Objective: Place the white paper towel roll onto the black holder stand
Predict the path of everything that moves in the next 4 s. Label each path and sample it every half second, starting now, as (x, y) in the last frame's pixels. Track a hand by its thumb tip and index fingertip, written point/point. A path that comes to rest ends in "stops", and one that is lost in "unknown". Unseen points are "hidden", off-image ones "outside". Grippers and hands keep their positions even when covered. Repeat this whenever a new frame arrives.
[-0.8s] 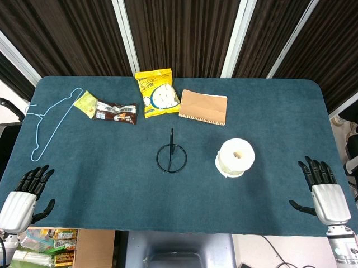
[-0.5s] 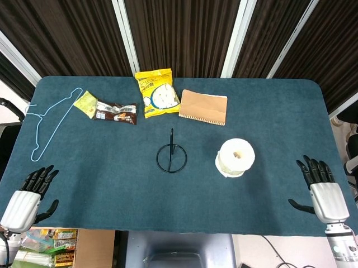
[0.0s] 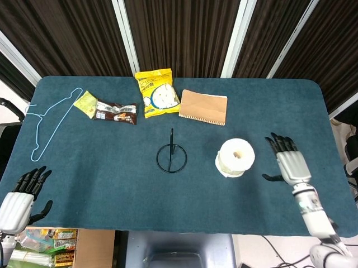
white paper towel roll: (235, 158) (235, 158) (233, 158) (230, 154) (217, 137) (191, 128) (179, 129) (177, 134) (177, 137)
right robot hand: (263, 175)/(266, 137) (246, 173)/(247, 137) (240, 171)/(242, 138) (234, 169)/(236, 135) (225, 158)/(226, 115) (199, 151)/(201, 104) (185, 151)/(186, 106) stops

